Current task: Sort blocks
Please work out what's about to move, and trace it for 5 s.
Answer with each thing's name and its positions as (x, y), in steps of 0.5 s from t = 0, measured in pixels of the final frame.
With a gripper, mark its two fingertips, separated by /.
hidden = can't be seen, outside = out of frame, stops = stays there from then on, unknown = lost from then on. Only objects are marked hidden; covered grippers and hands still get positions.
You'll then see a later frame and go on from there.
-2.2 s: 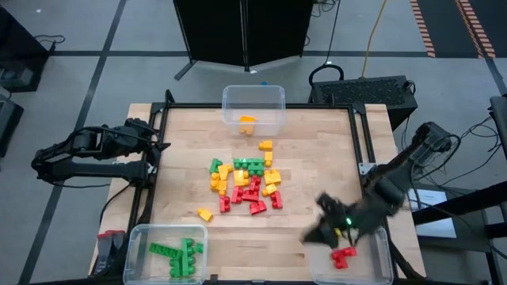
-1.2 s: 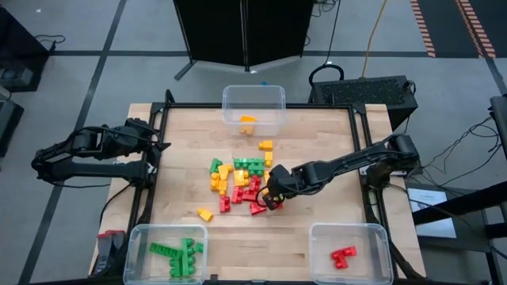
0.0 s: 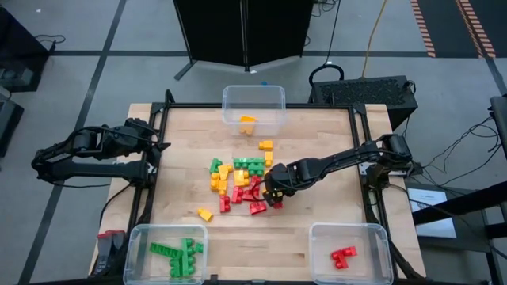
robot's right gripper: (273, 196)/(283, 191) (271, 201)/(280, 195) (275, 202)/(282, 198) (279, 200)/(284, 197) (277, 187)/(277, 187) (273, 210)/(276, 206) (271, 208)/(279, 199) (269, 210)/(277, 200) (274, 209)/(281, 200) (276, 207)/(279, 204) (277, 194)/(277, 194)

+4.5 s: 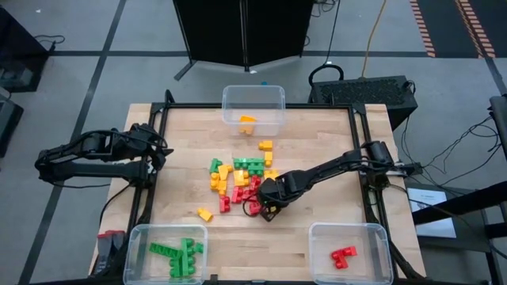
red block: hidden hidden hidden (333, 256) (327, 258) (321, 260) stops
robot's right gripper: (276, 207)/(279, 204) (277, 194)/(277, 194) (287, 214)/(287, 214) (325, 260)/(326, 260) (344, 260)/(345, 259) (333, 260)/(341, 250) (271, 219)/(275, 205) (255, 211)/(255, 199) (257, 216)/(255, 199) (255, 221)/(252, 205) (255, 217)/(253, 203)

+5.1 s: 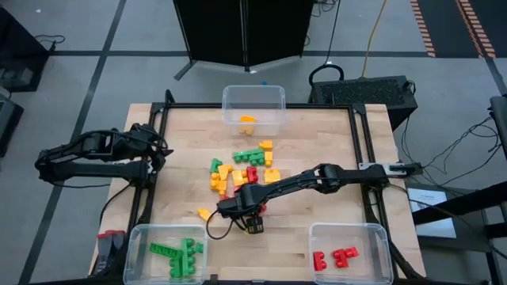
red block: (258, 207) (265, 207) (271, 207) hidden hidden hidden (271, 208) (270, 206) hidden (320, 230) (335, 241)
robot's right gripper: (256, 216)/(255, 204) (257, 210)/(257, 209) (266, 205)/(266, 203) (281, 193)/(285, 187) (268, 210)/(281, 199) (264, 205)/(277, 195) (266, 212)/(277, 201) (271, 208)/(276, 203) (267, 208)/(272, 203) (299, 228)/(305, 221) (336, 249)/(343, 242)

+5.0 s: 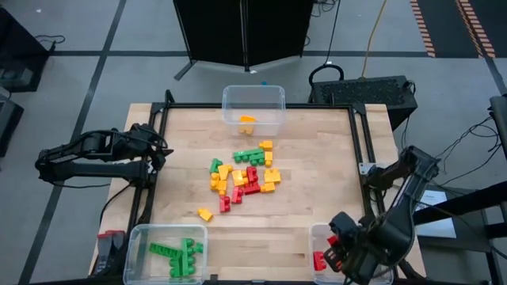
square yellow block: (272, 177) (272, 177) (272, 177) (272, 177) (272, 177) (271, 176) (271, 176) (265, 165) (256, 146) (249, 125) (252, 101)
robot's right gripper: (336, 249)/(343, 242) (334, 254)/(343, 246) (289, 212)/(295, 202) (278, 171)/(282, 161) (278, 181)/(278, 165) (269, 180)/(267, 164) (272, 184)/(272, 168) (272, 182)/(272, 171) (270, 175)/(272, 163) (245, 119)/(253, 108) (251, 102)/(261, 96)

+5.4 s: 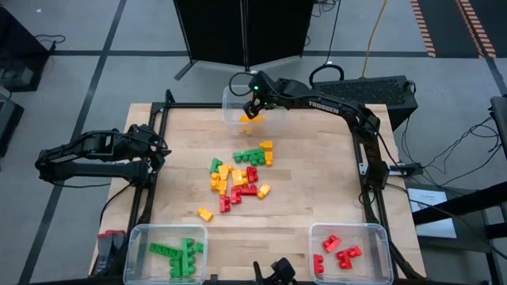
robot's right gripper: (249, 107)/(264, 97) (239, 117)/(250, 102) (264, 183)/(261, 162) (265, 198)/(258, 179) (268, 202)/(261, 185) (268, 201)/(265, 192) (259, 192)/(258, 187) (245, 148)/(246, 141) (254, 99)/(258, 94) (261, 101)/(266, 98) (256, 106)/(266, 100)

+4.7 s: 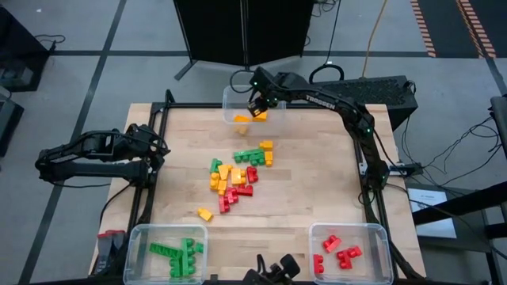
small yellow block: (269, 159) (269, 159) (269, 159) (269, 159) (269, 159) (269, 159) (278, 162) (281, 162) (279, 159) (277, 154) (274, 150)
small yellow block: (265, 145) (265, 145) (265, 145) hidden hidden hidden hidden hidden hidden hidden (248, 103)
long green block: (248, 155) (248, 155) (248, 155) (248, 155) (248, 155) (248, 155) (259, 145) (261, 141) stops
robot's right gripper: (261, 104)/(266, 101) (253, 106)/(264, 99) (249, 94)/(259, 86) (268, 137)/(280, 130) (266, 152)/(278, 149) (265, 156)/(277, 154) (272, 159)/(284, 156) (276, 160)/(286, 155) (279, 164)/(284, 161) (259, 158)/(264, 155) (249, 100)/(254, 98)

